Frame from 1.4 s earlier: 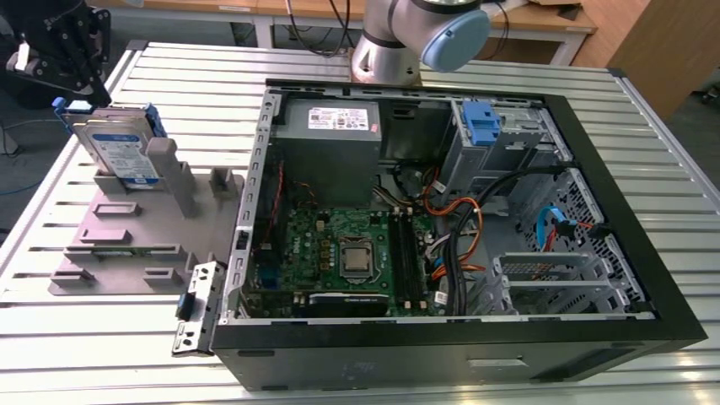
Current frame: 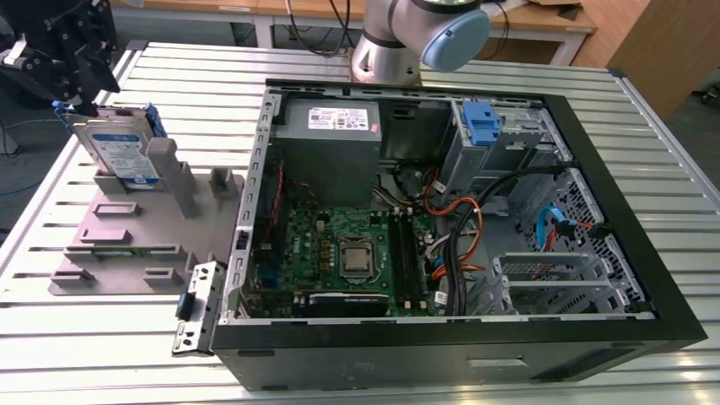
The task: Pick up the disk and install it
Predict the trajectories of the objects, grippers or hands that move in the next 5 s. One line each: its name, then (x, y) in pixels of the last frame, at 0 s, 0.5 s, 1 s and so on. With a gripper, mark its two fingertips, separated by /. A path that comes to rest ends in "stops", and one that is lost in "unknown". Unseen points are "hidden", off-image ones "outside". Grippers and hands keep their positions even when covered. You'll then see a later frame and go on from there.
black robot gripper: (91, 116)/(115, 91) (94, 120)/(117, 95) (98, 126)/(120, 101) (101, 132)/(123, 107) (104, 137)/(124, 110) (107, 142)/(124, 113) (108, 143)/(125, 115) (107, 143)/(125, 115) stops

